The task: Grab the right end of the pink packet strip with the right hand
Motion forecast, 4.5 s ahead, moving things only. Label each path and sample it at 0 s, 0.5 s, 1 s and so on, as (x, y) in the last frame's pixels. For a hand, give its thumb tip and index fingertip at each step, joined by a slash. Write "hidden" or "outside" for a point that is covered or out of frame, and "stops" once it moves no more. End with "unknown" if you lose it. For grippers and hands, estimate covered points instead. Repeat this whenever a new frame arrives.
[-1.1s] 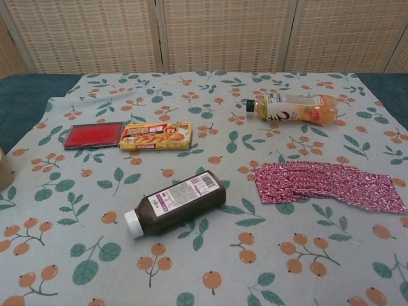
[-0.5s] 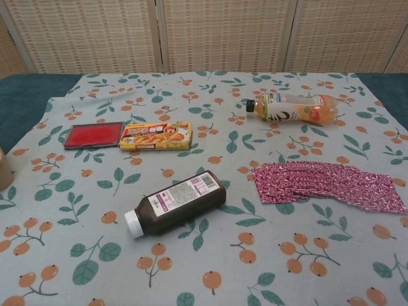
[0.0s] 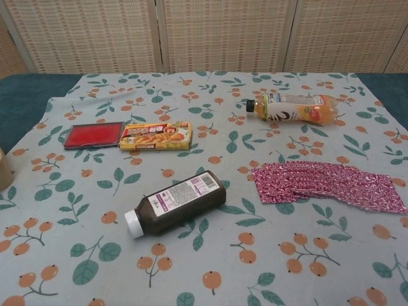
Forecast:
pink patterned card: (384, 193) (384, 193) (384, 193) (389, 194) (398, 196) hidden hidden hidden hidden hidden
pink patterned card: (372, 192) (372, 192) (372, 192) (372, 192) (372, 192) (372, 192) (372, 192) (372, 192) (381, 189) (406, 179)
right robot hand: outside outside (407, 203)/(379, 186) (407, 207)/(380, 190) (407, 209)/(388, 193) outside (407, 204)/(400, 193) (405, 196)/(371, 191) (407, 191)/(379, 187) outside

